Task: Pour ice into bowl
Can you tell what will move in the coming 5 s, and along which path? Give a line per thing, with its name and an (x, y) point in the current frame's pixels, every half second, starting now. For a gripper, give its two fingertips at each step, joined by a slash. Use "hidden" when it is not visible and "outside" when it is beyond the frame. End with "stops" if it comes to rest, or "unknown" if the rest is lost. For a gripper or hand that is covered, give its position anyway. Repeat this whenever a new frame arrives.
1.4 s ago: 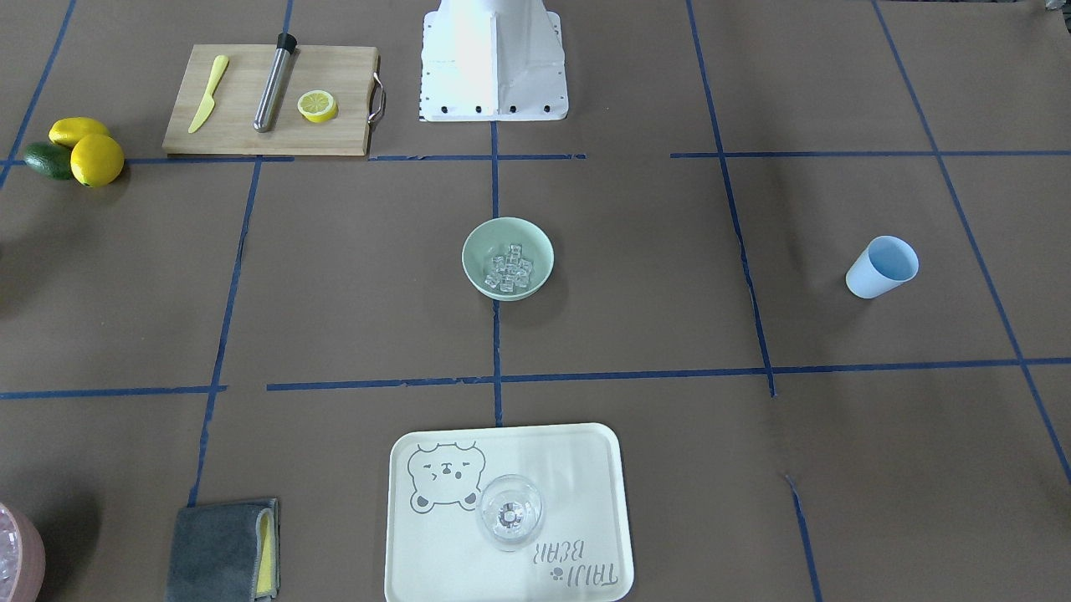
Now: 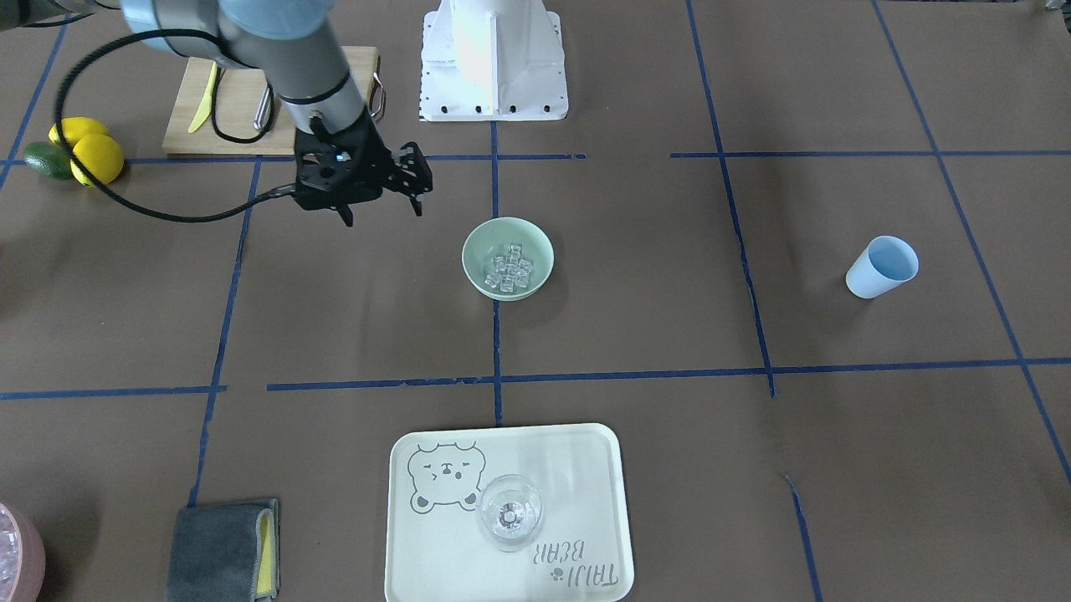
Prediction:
green bowl with ice cubes: (507, 259) (507, 259) (507, 259) (496, 256) (452, 244) (409, 232) (292, 239) (205, 254) (139, 270) (105, 278) (102, 278)
robot's right gripper: (458, 233)/(396, 238) (494, 259)/(437, 261) (490, 267)/(450, 269) (469, 266)/(467, 266) (458, 247)/(456, 247) (376, 236)/(373, 237) (249, 257)/(246, 258) (127, 260)/(124, 261) (75, 288)/(72, 289) (59, 294)/(57, 295) (53, 296)/(29, 302)

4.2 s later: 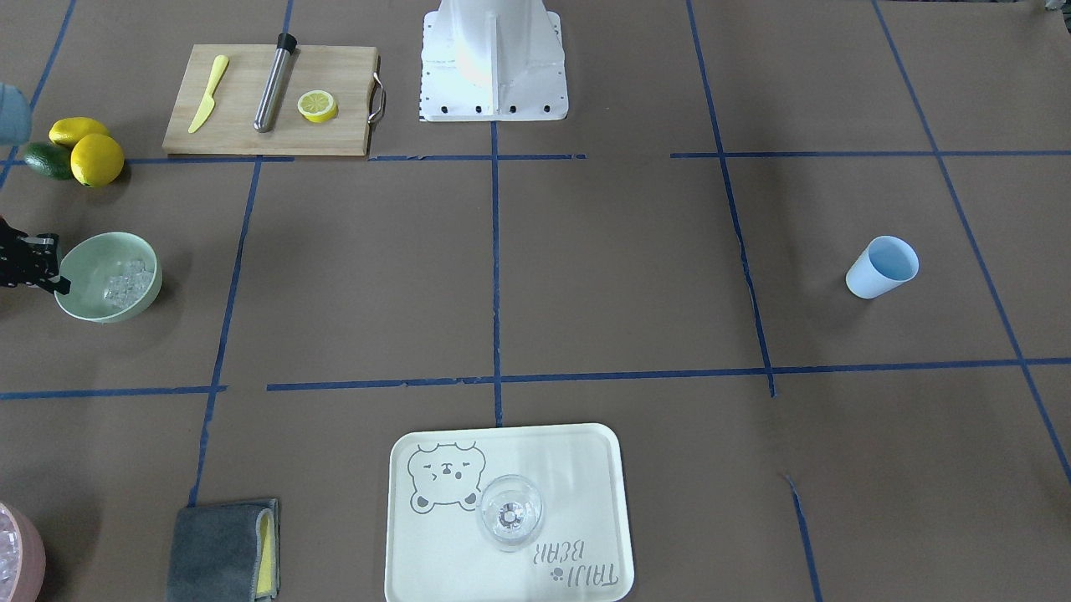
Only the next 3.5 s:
robot's right gripper: (64, 293)/(61, 294) (57, 295)/(53, 296) (31, 295)/outside outside outside outside stops

